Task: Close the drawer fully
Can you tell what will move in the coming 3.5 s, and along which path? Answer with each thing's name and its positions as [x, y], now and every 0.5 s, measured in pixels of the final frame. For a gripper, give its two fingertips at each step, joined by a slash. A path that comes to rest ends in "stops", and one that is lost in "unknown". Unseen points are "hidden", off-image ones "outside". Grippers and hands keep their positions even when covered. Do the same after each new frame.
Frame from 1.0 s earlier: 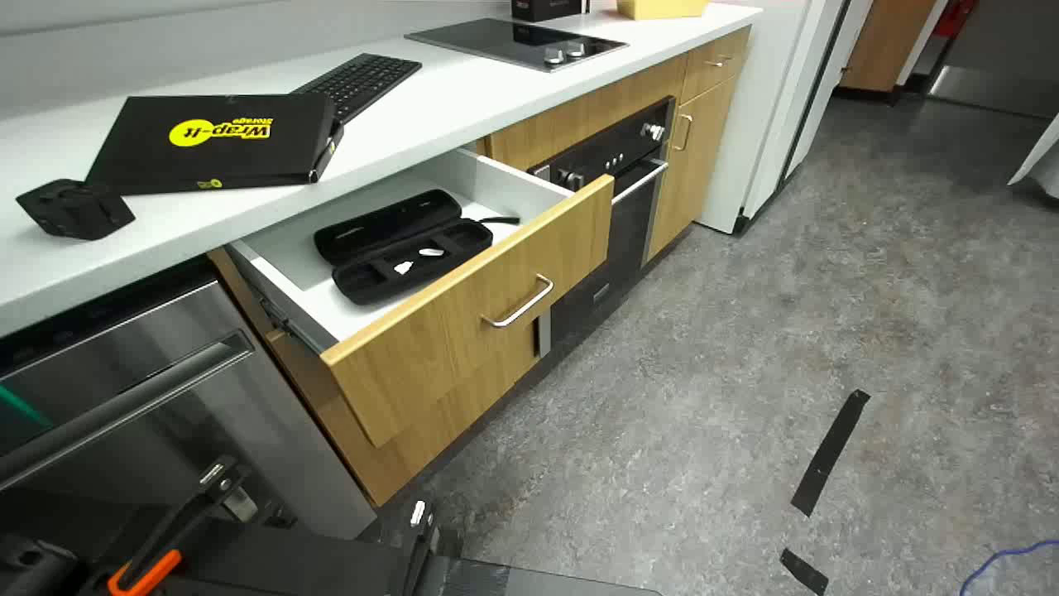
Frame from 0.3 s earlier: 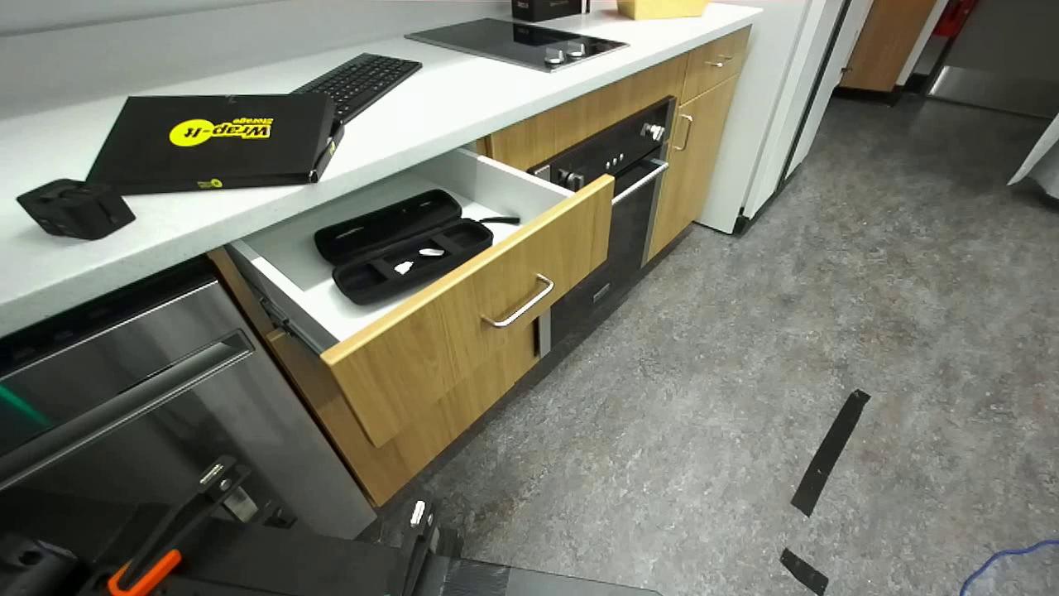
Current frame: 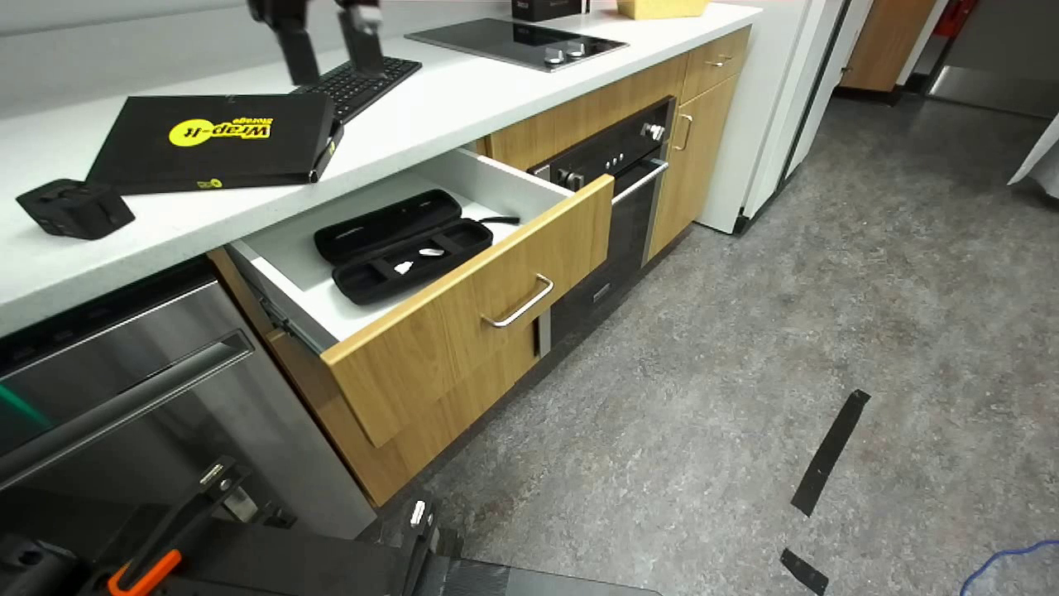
wooden drawer with metal handle: [440, 278] [440, 278] [440, 278] [435, 276] [430, 273] [415, 266] [381, 248] [369, 242]
black zippered case: [402, 247] [402, 247] [402, 247] [398, 244] [393, 242] [379, 234] [345, 215] [334, 209]
robot gripper: [308, 84]/[369, 70] [444, 174]/[500, 187] [455, 179]/[511, 192] [495, 219]/[545, 238] [534, 260]/[578, 284] [545, 276]/[584, 304] [496, 246]/[534, 270] [477, 243]/[516, 266]

